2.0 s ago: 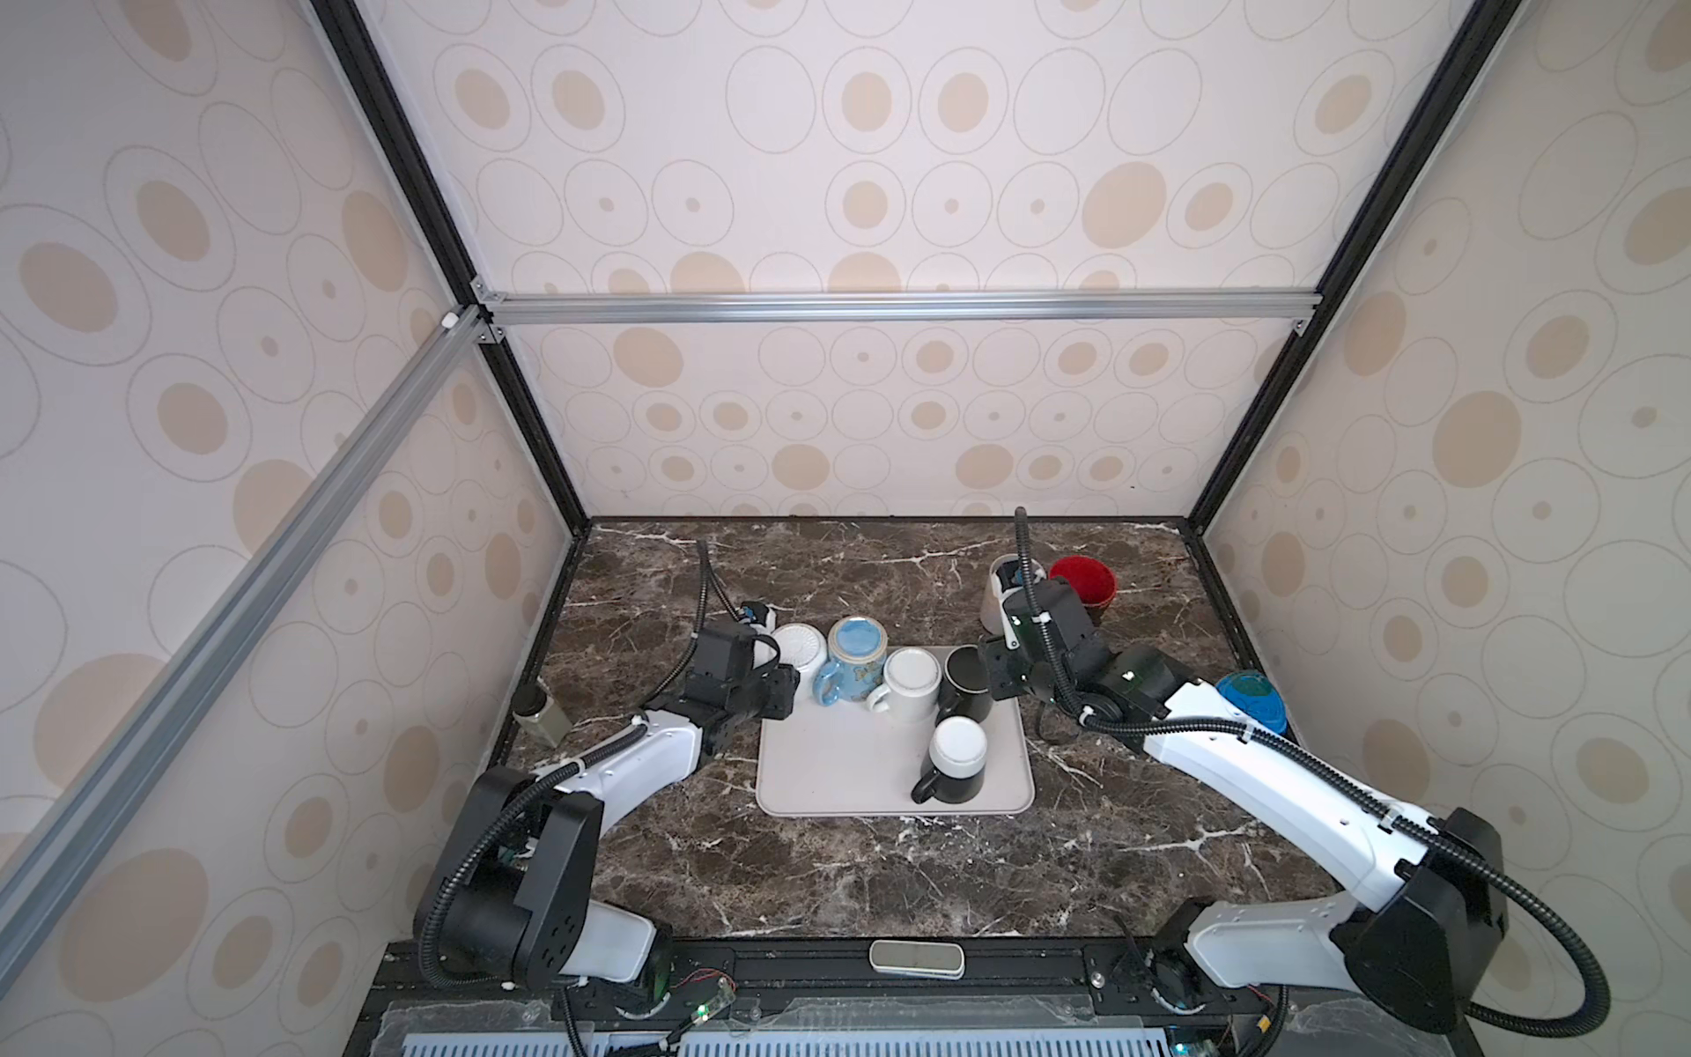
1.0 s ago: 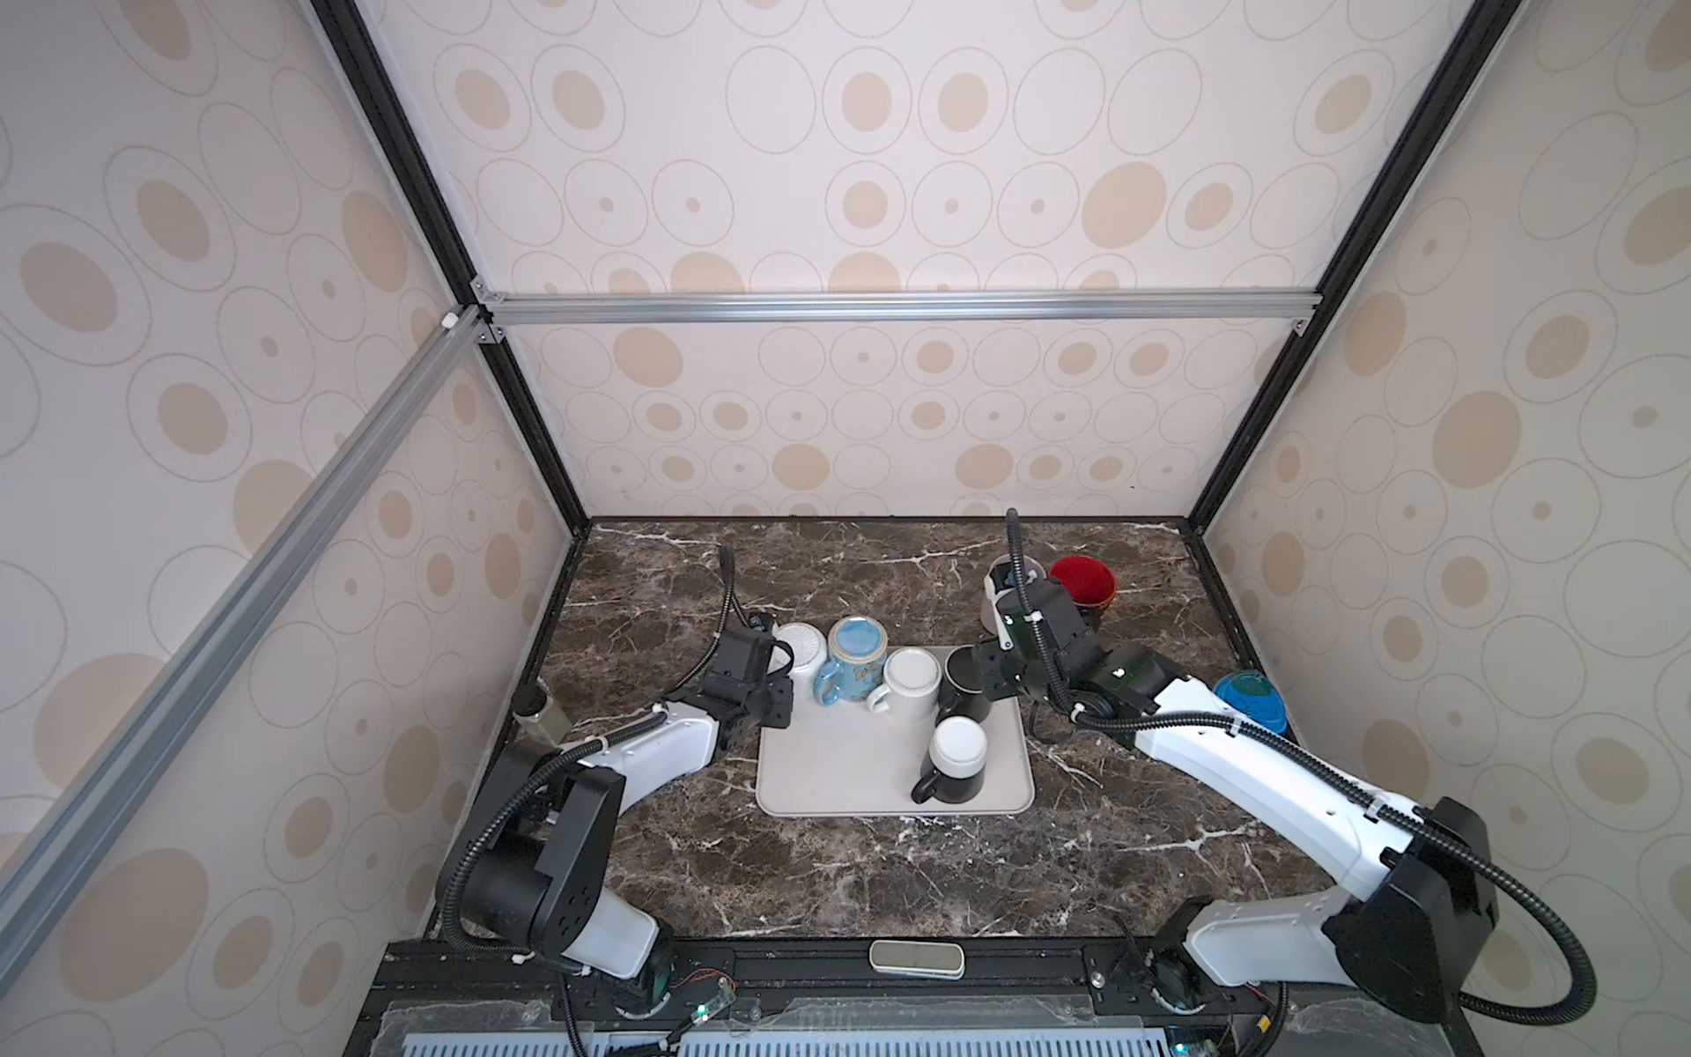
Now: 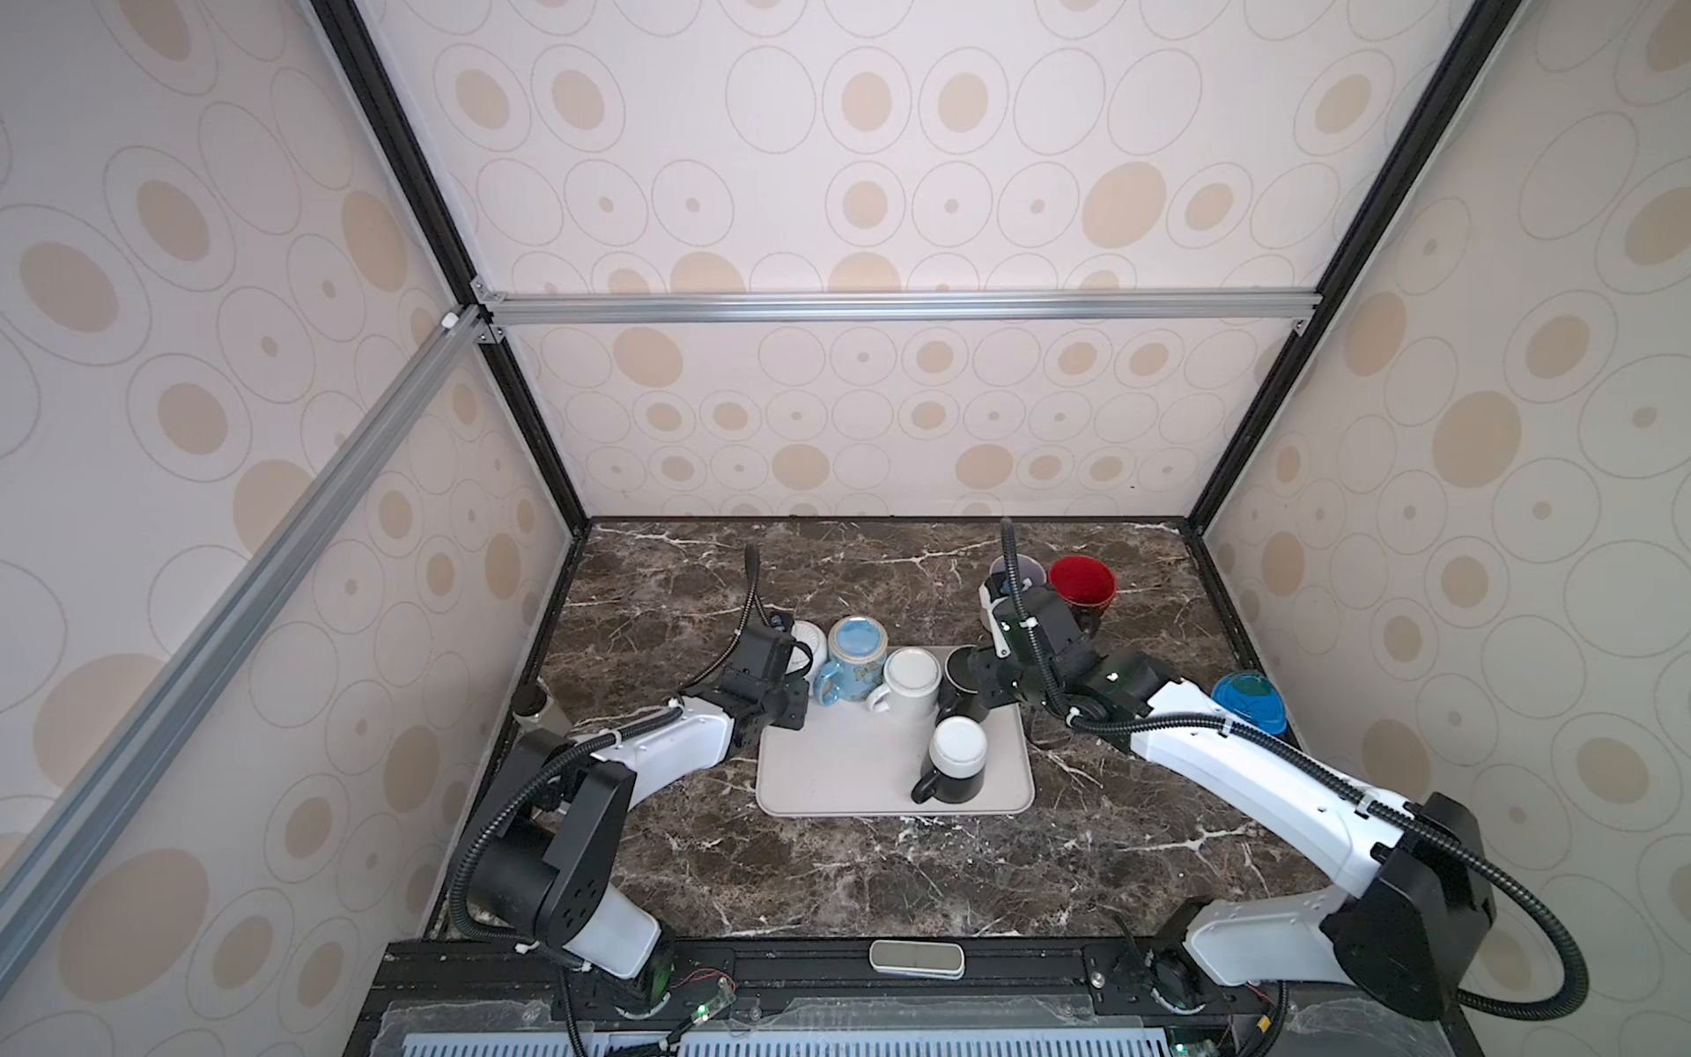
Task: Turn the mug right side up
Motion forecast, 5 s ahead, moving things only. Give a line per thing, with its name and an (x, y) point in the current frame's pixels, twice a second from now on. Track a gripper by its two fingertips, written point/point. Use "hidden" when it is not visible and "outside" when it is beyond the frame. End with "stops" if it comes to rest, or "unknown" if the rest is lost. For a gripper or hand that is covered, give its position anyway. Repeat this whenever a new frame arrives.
white rounded mug: (795, 658) (787, 645) (782, 600) (830, 610) (830, 608) (839, 612) (844, 613) (848, 611) (845, 602) (869, 587) (898, 558)
robot's left gripper: (780, 687)/(791, 689) (768, 675)/(779, 677) (775, 643)/(786, 644) (826, 655)/(828, 657) (831, 653)/(831, 655) (838, 658)/(837, 659) (844, 660)/(844, 661) (851, 658)/(851, 658) (852, 652)/(851, 661) (754, 619)/(805, 620) (748, 670)/(814, 674)
robot's right gripper: (967, 659)/(993, 653) (952, 659)/(976, 654) (914, 665)/(936, 659) (887, 661)/(901, 654) (877, 659)/(884, 653) (870, 659)/(875, 655) (859, 661)/(862, 659) (852, 657)/(854, 655) (852, 650)/(853, 649) (879, 627)/(883, 626) (911, 585)/(919, 583)

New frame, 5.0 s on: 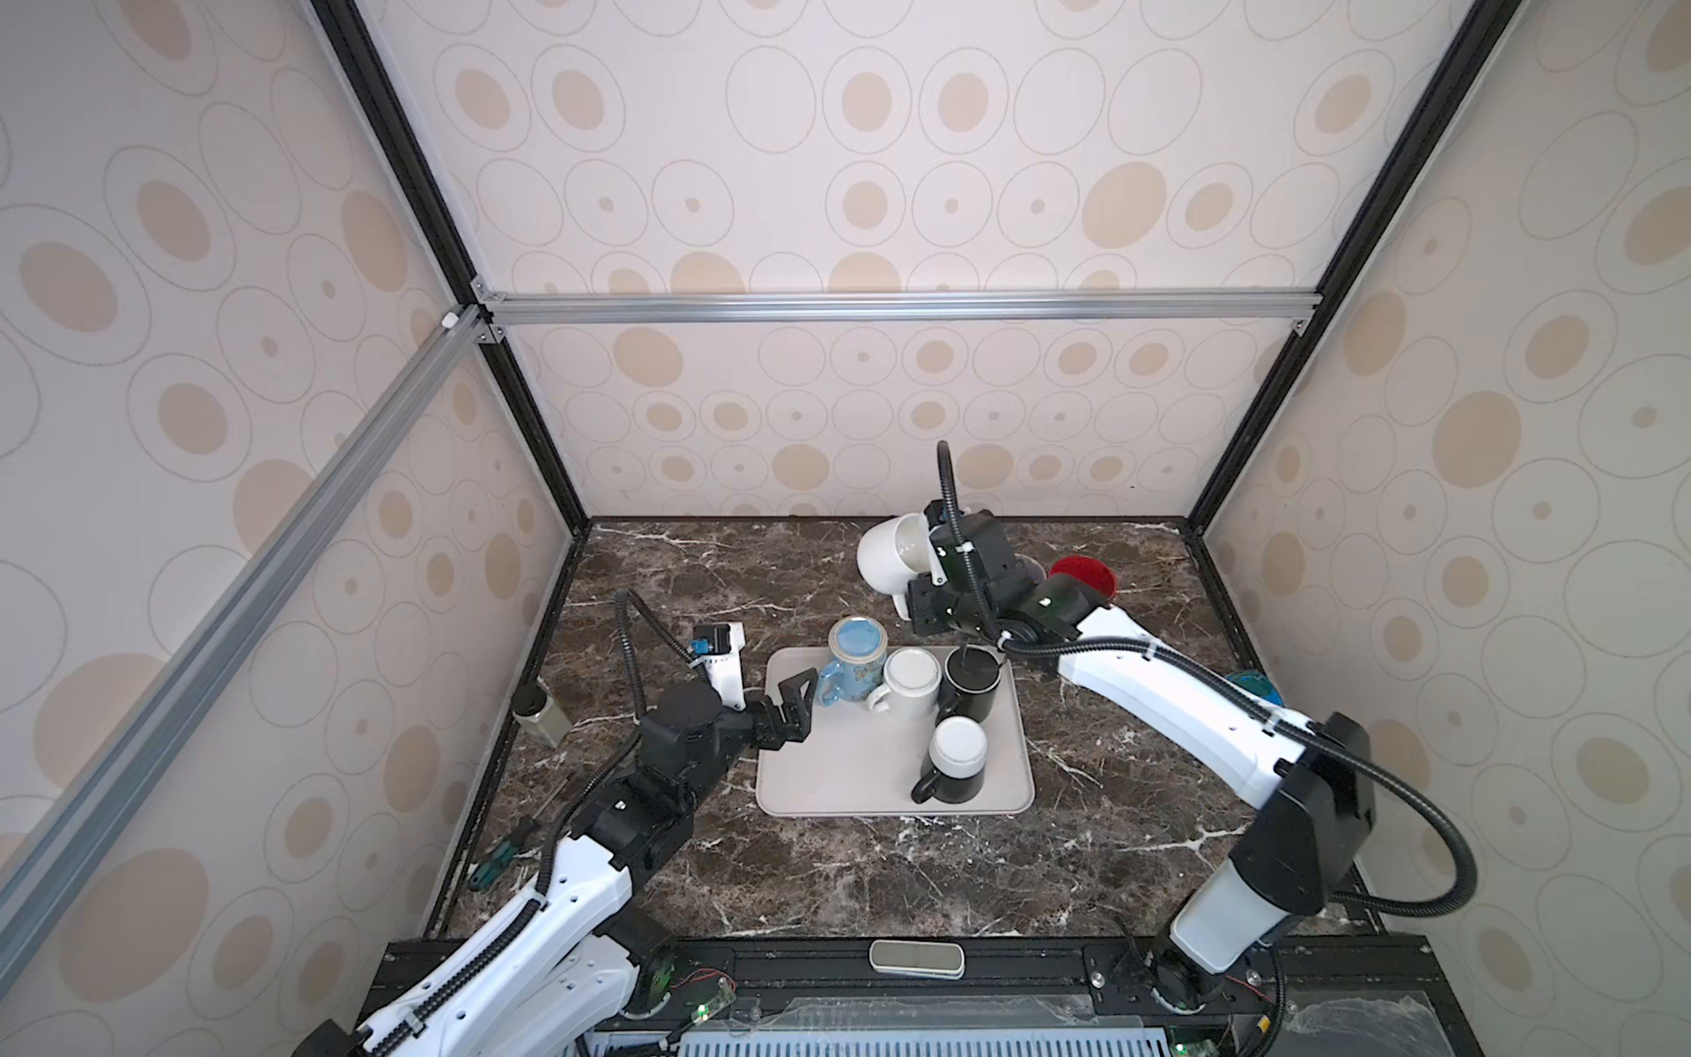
white rounded mug: (898, 558) (935, 550) (943, 563) (954, 584) stops
robot's right gripper: (911, 585)/(919, 583) (943, 566)/(950, 565) (954, 580)/(961, 579) (962, 597)/(969, 596) (961, 605)/(967, 605) (960, 605)/(967, 604) (948, 607)/(966, 606) (952, 575)/(972, 574) (920, 639)/(939, 634) (891, 669)/(912, 667) (869, 674)/(882, 676)

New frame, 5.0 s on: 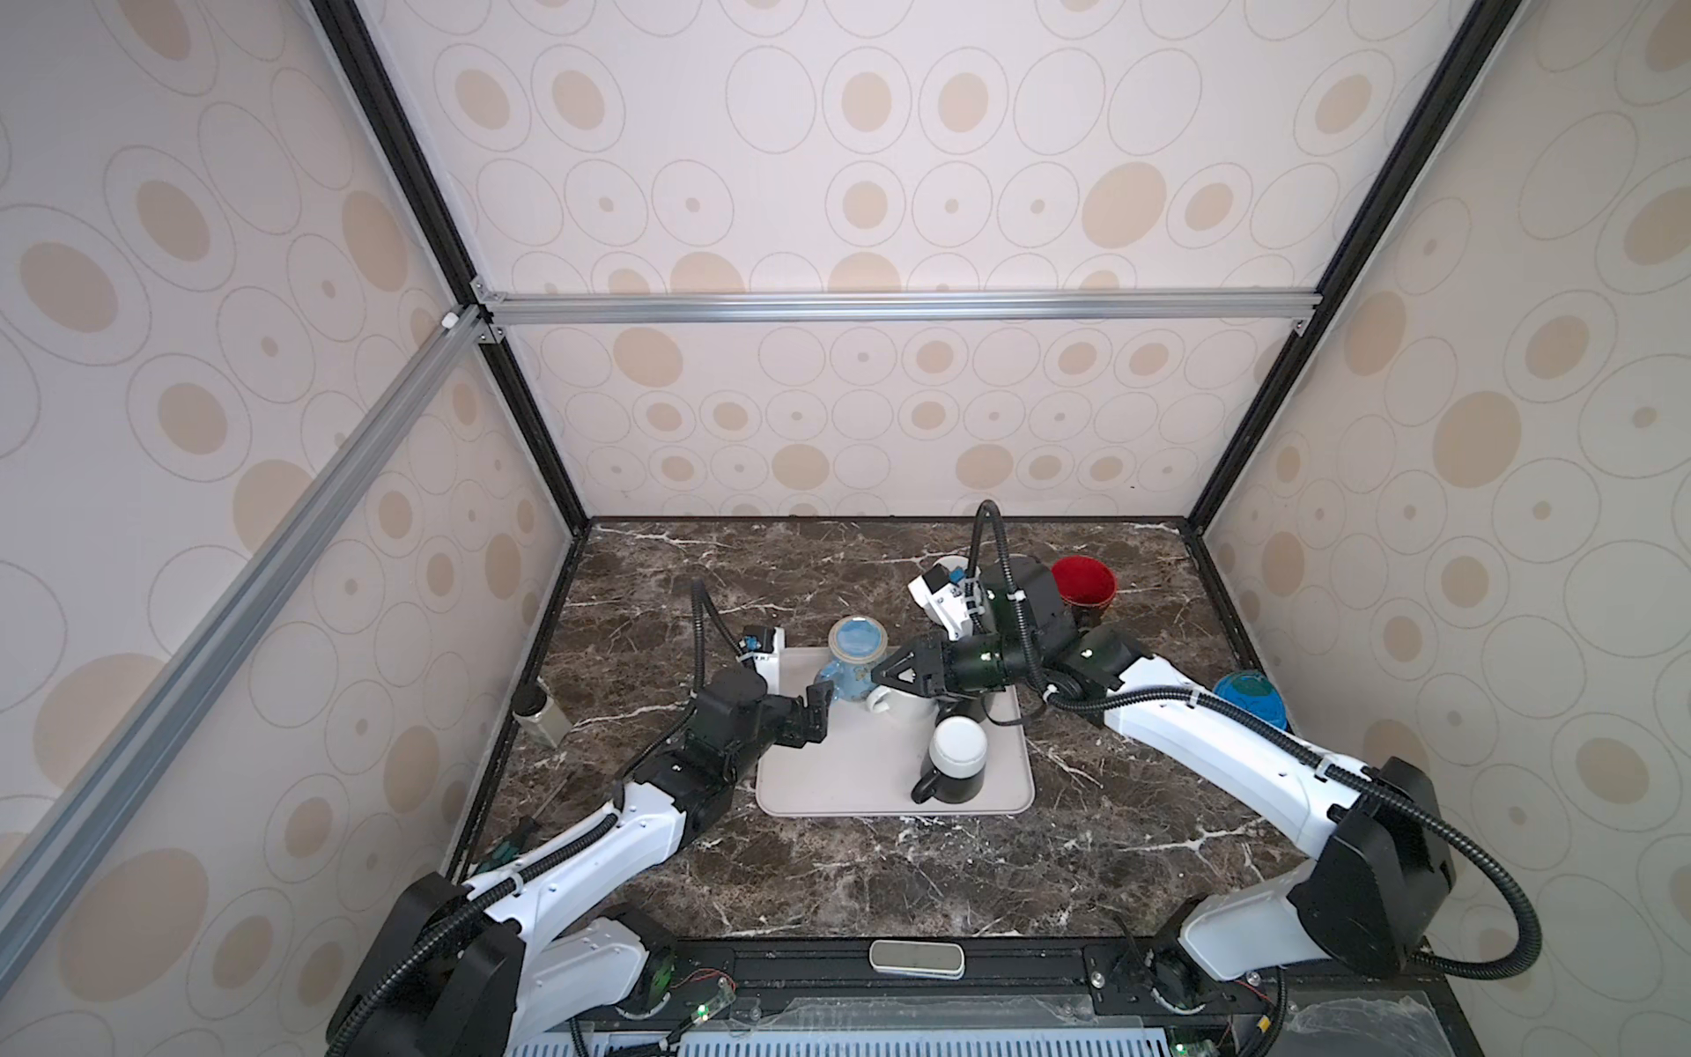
blue butterfly mug: (853, 661) (853, 661) (853, 661) (853, 661) (854, 660) (856, 657) (854, 654) (841, 644) (828, 619) (836, 599) (848, 597)
robot's left gripper: (772, 678)/(832, 687) (798, 665)/(842, 676) (818, 679)/(854, 690) (822, 679)/(854, 688) (819, 673)/(847, 681) (823, 678)/(846, 685) (832, 677)/(843, 680) (818, 676)/(830, 680) (804, 652)/(818, 655) (822, 641)/(833, 644) (837, 636)/(840, 639)
robot's right gripper: (869, 674)/(881, 676) (881, 678)/(896, 679) (897, 682)/(913, 682) (903, 685)/(920, 685) (908, 689)/(925, 689) (907, 691)/(924, 690) (904, 695)/(920, 694) (892, 704)/(908, 702) (882, 699)/(896, 698) (885, 690)/(898, 690) (895, 670)/(903, 667)

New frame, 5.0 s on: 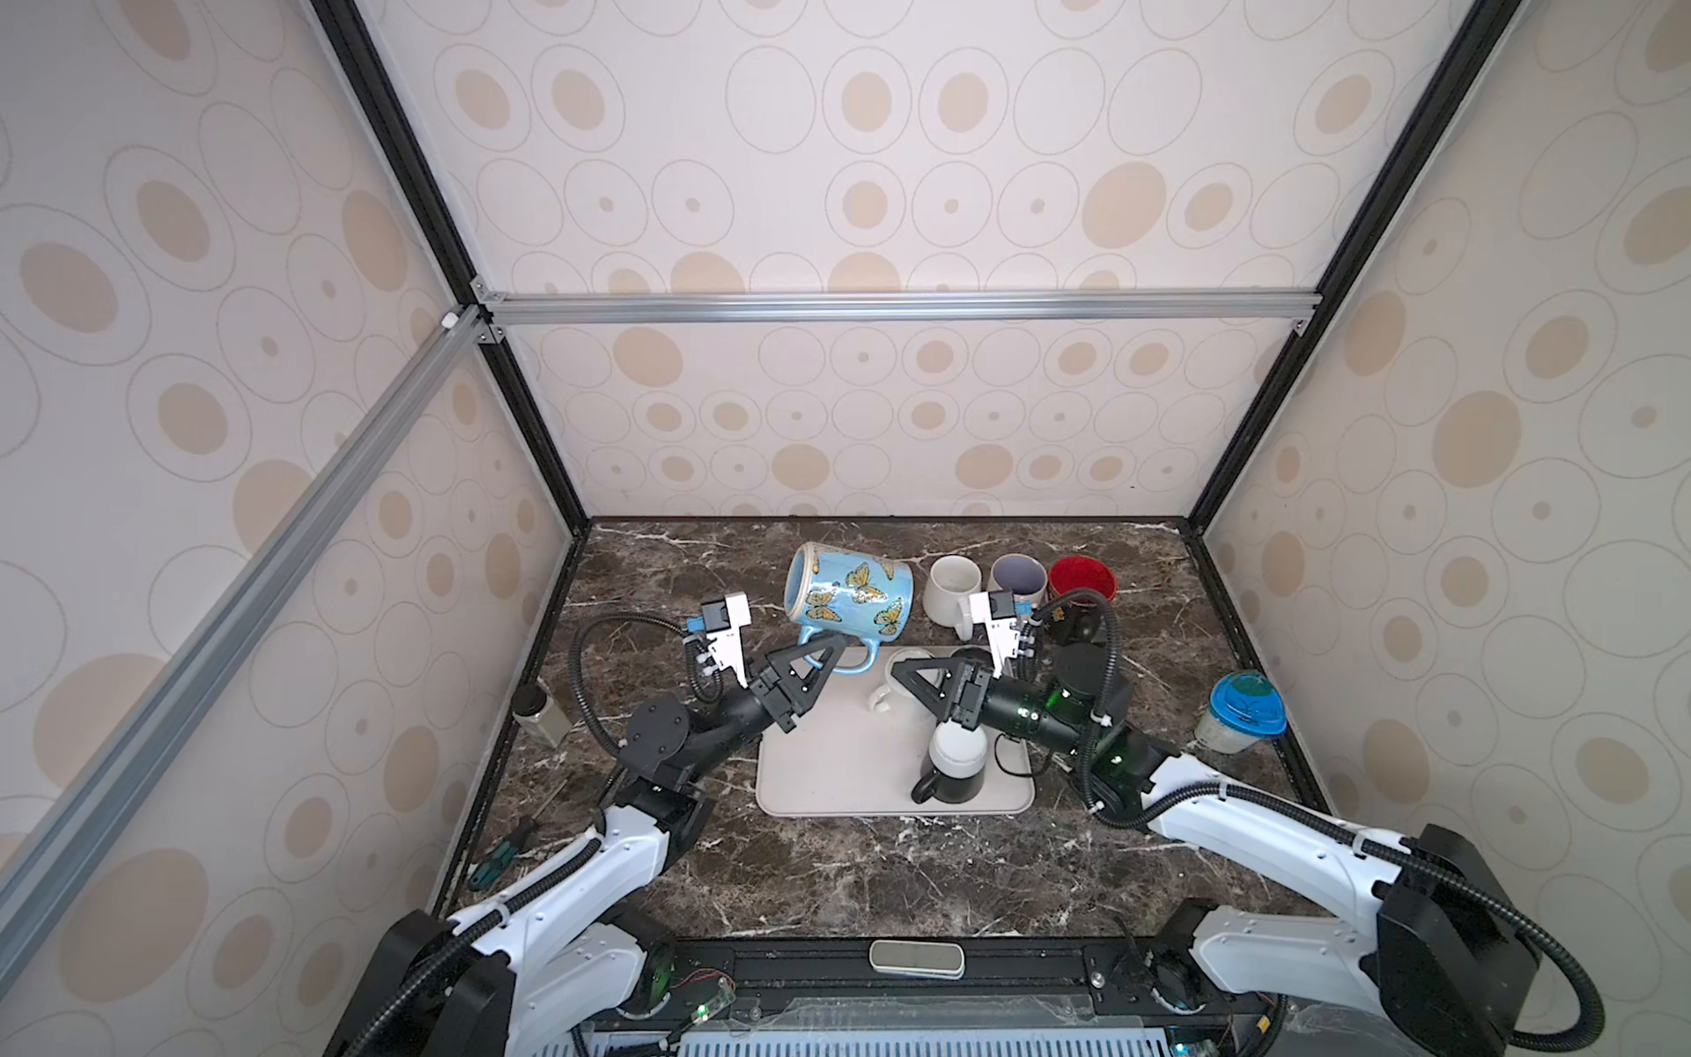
blue butterfly mug: (848, 597) (845, 595) (838, 590) (840, 592) (840, 592) (840, 592) (838, 590) (832, 580) (836, 566) (849, 549) (874, 531)
robot's left gripper: (837, 636)/(840, 639) (838, 635)/(839, 638) (833, 631)/(833, 634) (835, 632)/(835, 635) (837, 635)/(837, 637) (840, 636)/(840, 638) (840, 634)/(840, 635) (840, 630)/(840, 630) (860, 642)/(859, 638) (797, 628)/(819, 629) (733, 643)/(794, 634)
robot's right gripper: (895, 670)/(903, 667) (881, 663)/(885, 659) (873, 649)/(876, 644) (864, 641)/(867, 636) (855, 647)/(860, 641) (851, 642)/(857, 636) (848, 631)/(853, 627) (842, 623)/(843, 623) (841, 611)/(844, 611) (852, 587)/(857, 588) (872, 535)/(882, 535)

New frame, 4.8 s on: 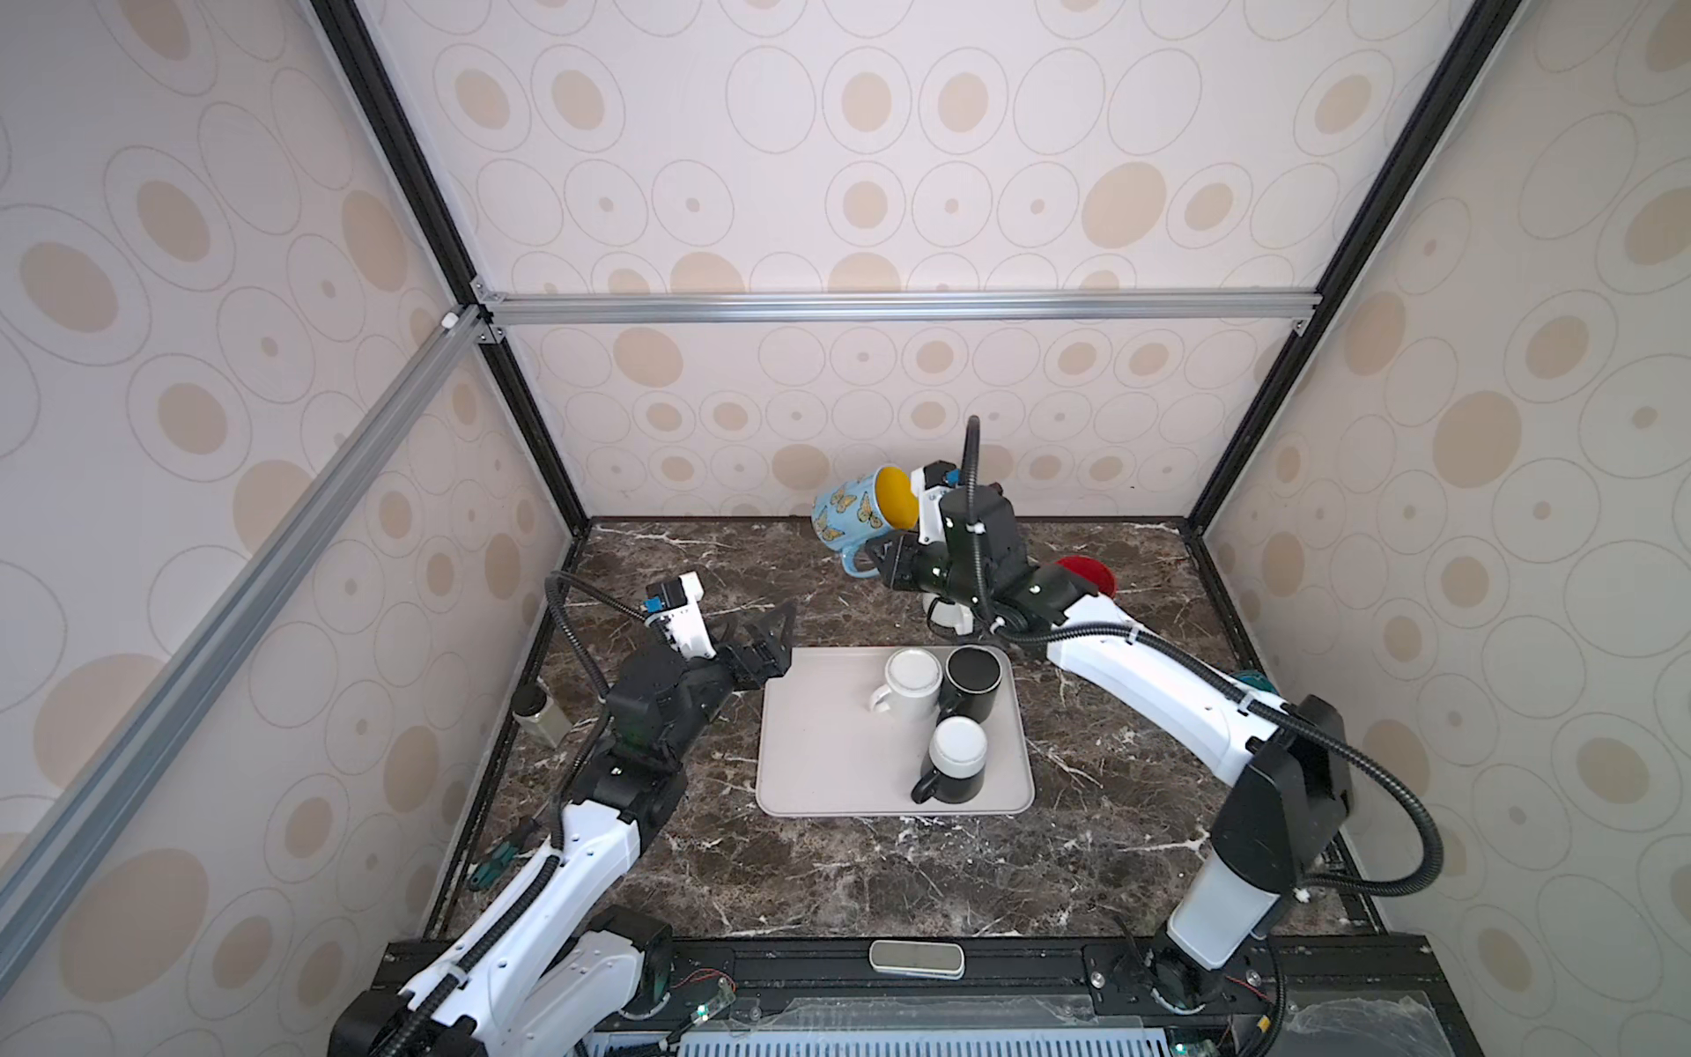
blue butterfly mug: (867, 515) (883, 548) (896, 576) stops
robot's left gripper: (738, 615)/(793, 606) (759, 661)/(824, 660) (781, 670)/(845, 673) (792, 676)/(856, 681) (793, 678)/(857, 683) (785, 675)/(850, 678) (773, 670)/(839, 672) (778, 677)/(844, 684) (811, 685)/(863, 697) (858, 687)/(890, 701) (873, 691)/(895, 703)
robot's right gripper: (867, 539)/(875, 540) (882, 576)/(892, 575) (893, 584)/(903, 582) (897, 595)/(907, 593) (899, 603)/(908, 601) (889, 602)/(913, 599) (893, 602)/(924, 599) (914, 608)/(946, 602) (972, 661)/(1003, 654) stops

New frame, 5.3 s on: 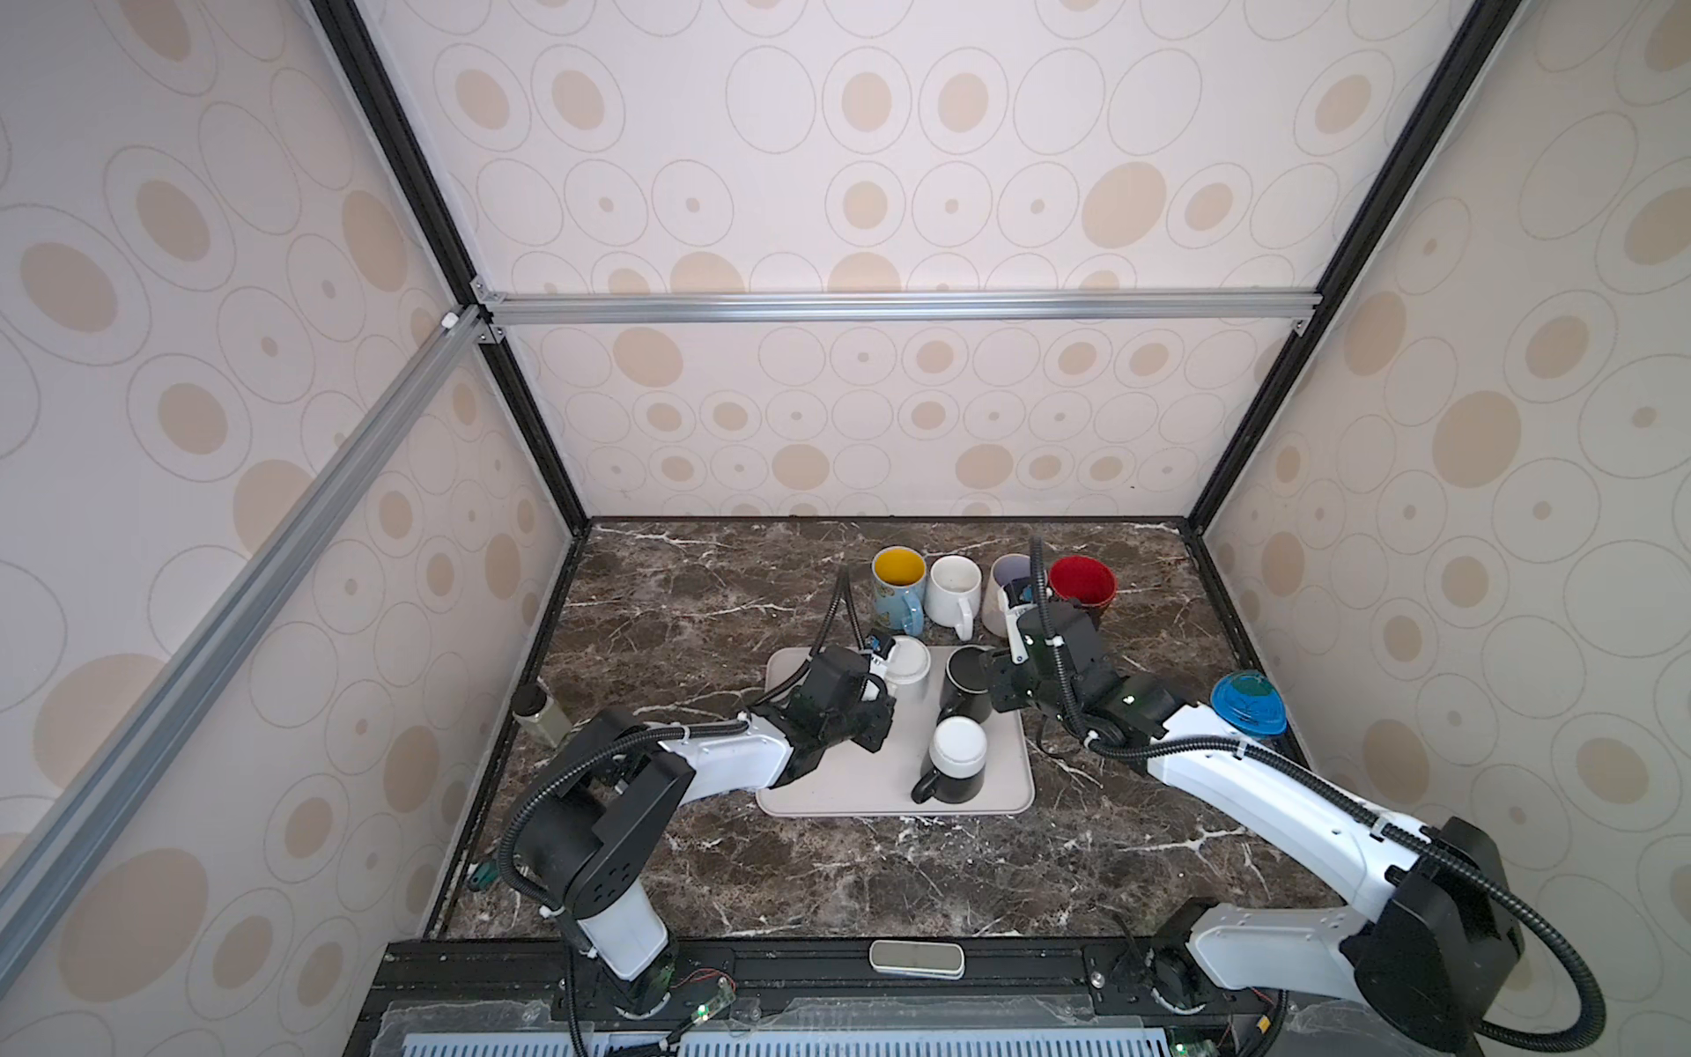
white straight-sided mug: (901, 674) (893, 669) (893, 666) (898, 666) (883, 647) (852, 615) (840, 589) (849, 589) (851, 589) (853, 592) (840, 584)
robot's left gripper: (881, 695)/(893, 702) (871, 683)/(897, 697) (870, 680)/(892, 690) (878, 685)/(887, 689) (863, 673)/(873, 677) (831, 654)/(841, 657) (836, 630)/(840, 632) stops
robot's right gripper: (980, 656)/(1008, 650) (980, 657)/(1007, 651) (979, 657)/(1005, 652) (977, 659)/(1003, 653) (968, 663)/(991, 658) (922, 668)/(941, 665) (888, 651)/(899, 650) (874, 641)/(879, 638) (870, 644)/(873, 639) (859, 638)/(862, 635) (848, 630)/(849, 629)

